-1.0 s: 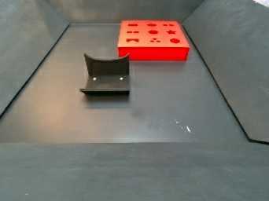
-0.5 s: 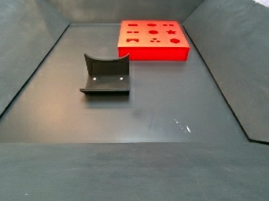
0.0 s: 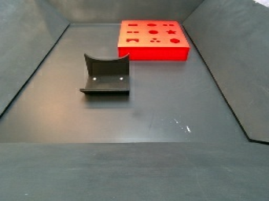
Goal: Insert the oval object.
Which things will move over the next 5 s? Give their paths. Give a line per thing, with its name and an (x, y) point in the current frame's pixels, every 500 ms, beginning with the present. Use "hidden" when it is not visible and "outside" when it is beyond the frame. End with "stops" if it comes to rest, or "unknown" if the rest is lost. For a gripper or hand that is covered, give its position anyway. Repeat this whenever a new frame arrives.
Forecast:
brown oval peg: hidden hidden hidden hidden hidden (147, 4) (151, 8) (152, 8) (151, 9) (153, 10) (151, 11)

